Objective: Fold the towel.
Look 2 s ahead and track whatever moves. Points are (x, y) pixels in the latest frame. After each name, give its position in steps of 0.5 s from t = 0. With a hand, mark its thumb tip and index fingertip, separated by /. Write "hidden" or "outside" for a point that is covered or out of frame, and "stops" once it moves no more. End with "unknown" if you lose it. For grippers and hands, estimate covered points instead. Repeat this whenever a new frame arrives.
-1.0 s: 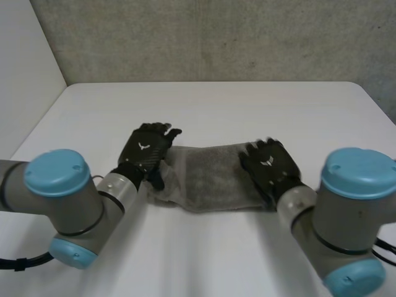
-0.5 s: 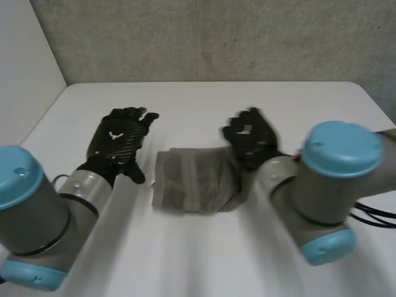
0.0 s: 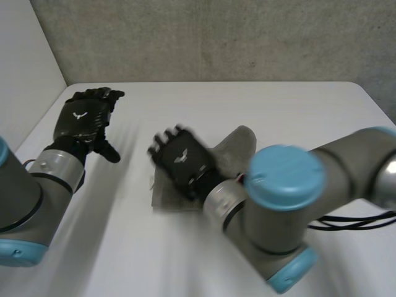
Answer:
gray towel: (204, 173) (203, 173) (203, 173) (176, 178) (178, 181)
left hand: (118, 160)/(123, 93) (125, 165)/(131, 99) (132, 170)/(139, 104) (113, 153)/(116, 84) (129, 172)/(134, 107)
right hand: (187, 196)/(150, 151) (200, 182)/(175, 145) (213, 168)/(199, 140) (153, 223)/(121, 192) (197, 187)/(173, 134)

